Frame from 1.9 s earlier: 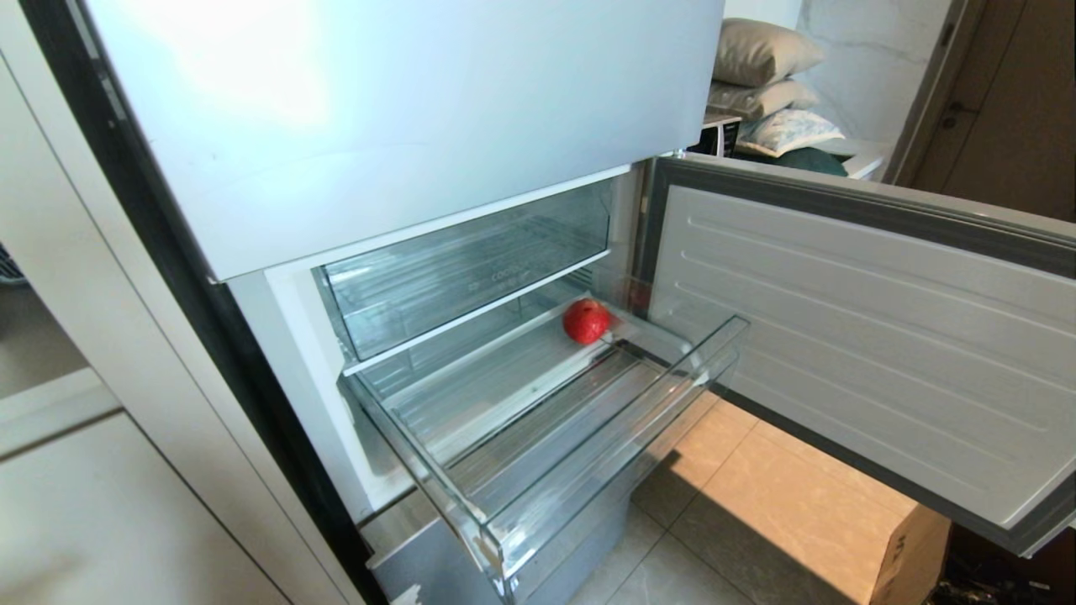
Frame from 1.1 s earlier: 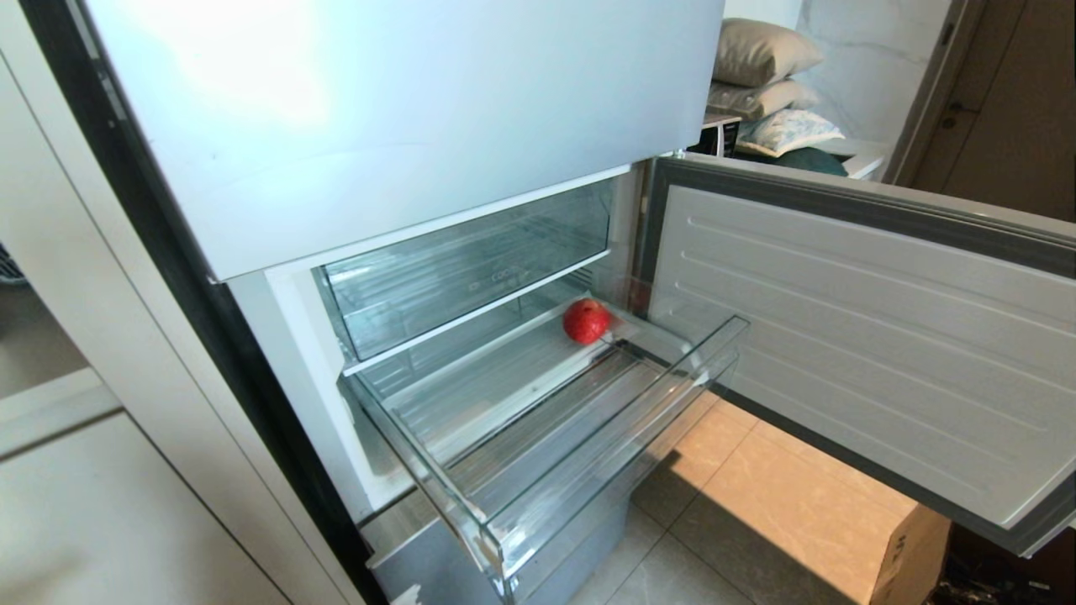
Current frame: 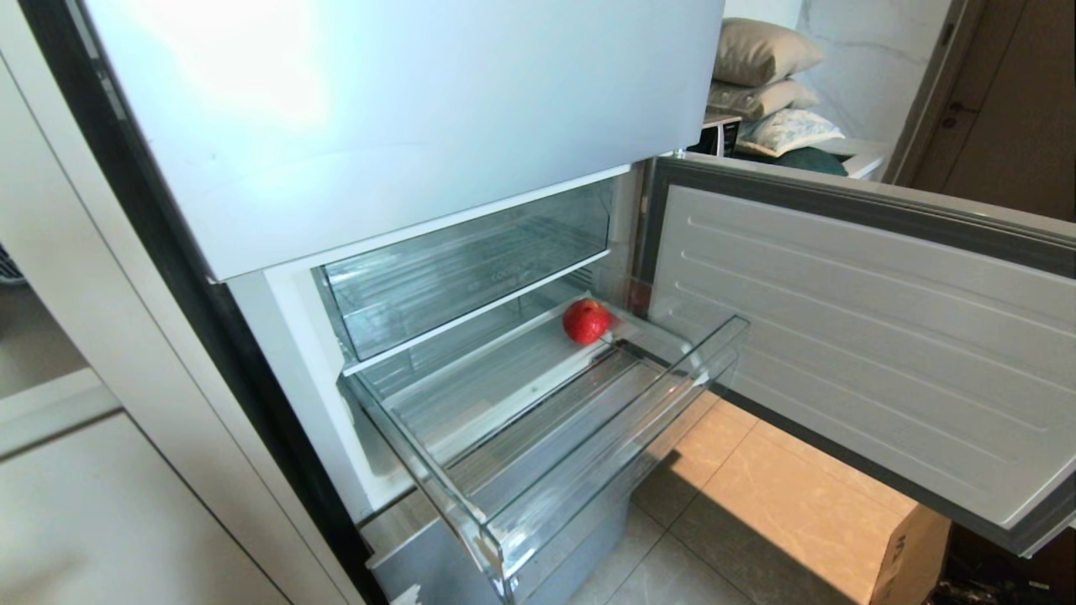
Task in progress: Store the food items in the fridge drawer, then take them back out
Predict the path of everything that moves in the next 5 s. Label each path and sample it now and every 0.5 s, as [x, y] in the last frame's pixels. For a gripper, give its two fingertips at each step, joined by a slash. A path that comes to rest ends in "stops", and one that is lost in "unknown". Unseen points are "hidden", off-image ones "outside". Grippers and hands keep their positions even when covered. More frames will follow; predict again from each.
red pomegranate: [587, 321] [587, 321] [587, 321] [587, 321] [587, 321] [587, 321] [617, 326] [748, 344] [822, 358] [846, 365] [846, 365]
clear plastic fridge drawer: [548, 408] [548, 408] [548, 408] [548, 408] [548, 408] [548, 408] [581, 414] [720, 427] [796, 440] [819, 447] [819, 447]

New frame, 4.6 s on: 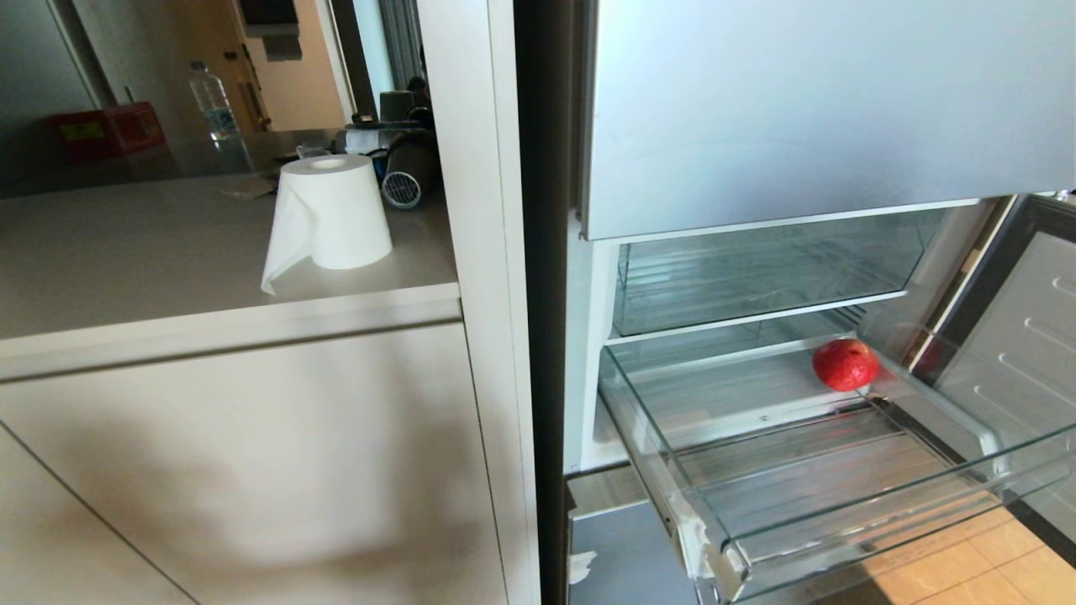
right gripper: outside outside [871, 365]/[878, 358] [843, 357]/[859, 347] [823, 354]/[857, 341] [810, 353]/[862, 339] [808, 351]/[862, 338] [815, 350]/[867, 336] [809, 355]/[863, 341] [810, 359]/[863, 345] [825, 359]/[866, 346]

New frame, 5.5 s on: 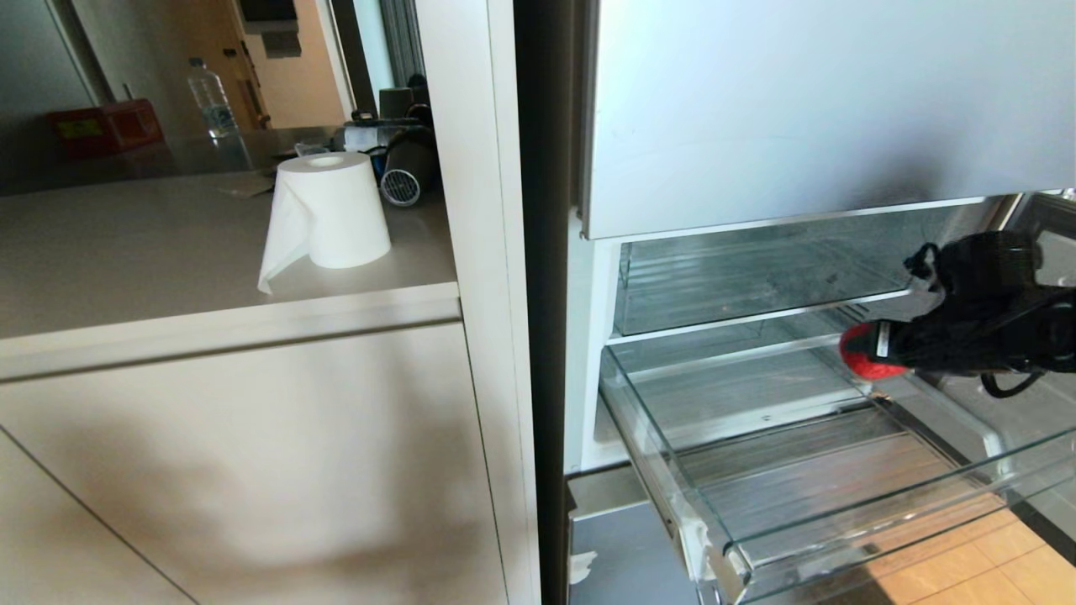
red pomegranate: [874, 351] [944, 445] [1013, 539] [1061, 602] [1065, 603] [1054, 603] [1051, 603] [1046, 603] hidden hidden hidden
clear plastic fridge drawer: [819, 447] [819, 447] [819, 447] [819, 447] [819, 447] [794, 442] [641, 423] [492, 417] [458, 424] stops
right gripper: [847, 346]/[893, 334] [927, 443]/[961, 430] [1007, 540]/[1030, 525] [1061, 603]/[1074, 588] outside outside outside outside outside outside outside

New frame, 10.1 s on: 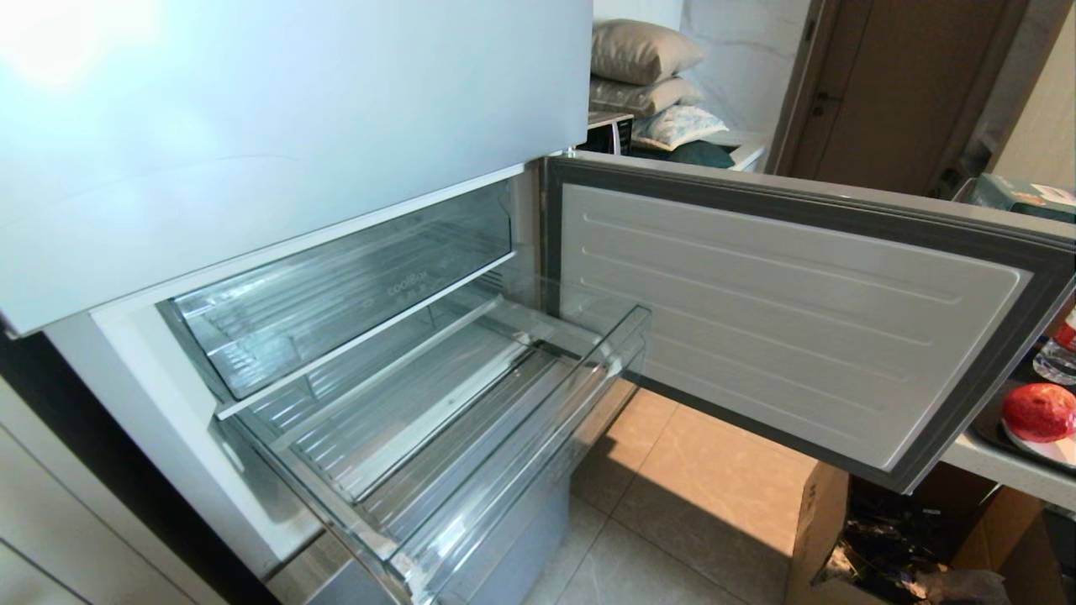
clear plastic fridge drawer: [451, 425] [451, 425] [451, 425] [451, 425] [451, 425] [451, 425] [493, 419] [546, 411] [664, 417] [737, 428] [730, 416]

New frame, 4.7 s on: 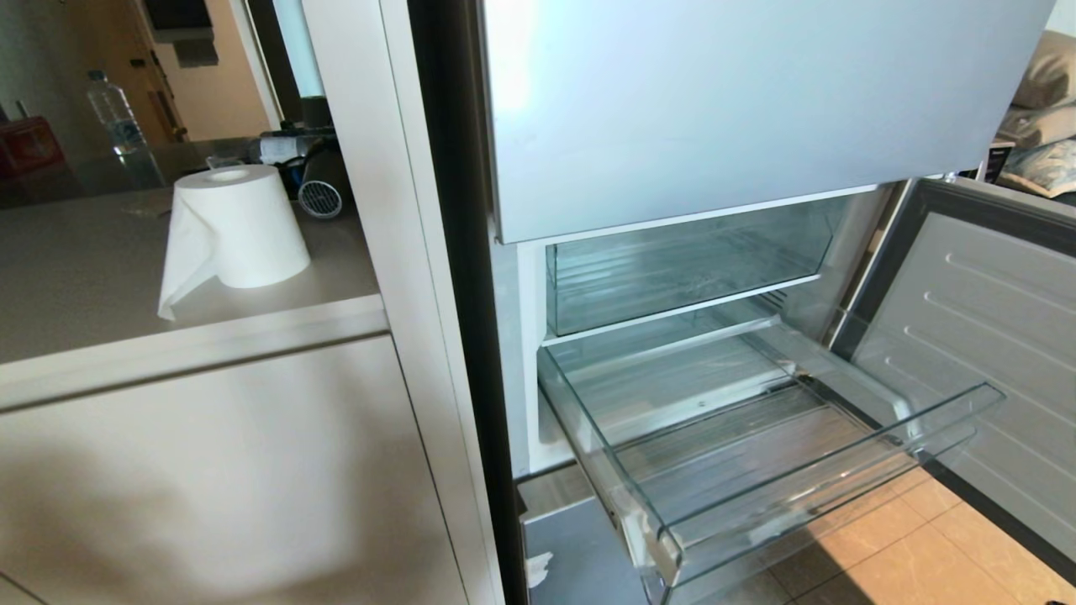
clear plastic fridge drawer: [746, 430] [716, 403] [689, 376] [676, 359] [673, 355] [670, 352] [667, 349] [666, 348] [666, 348] [647, 347] [558, 346]
right gripper: outside outside [770, 434]/[775, 429] [750, 421]/[755, 416] [748, 419]/[753, 414] [750, 416]/[756, 411] [753, 413]/[758, 408] [755, 412]/[760, 407] outside outside outside

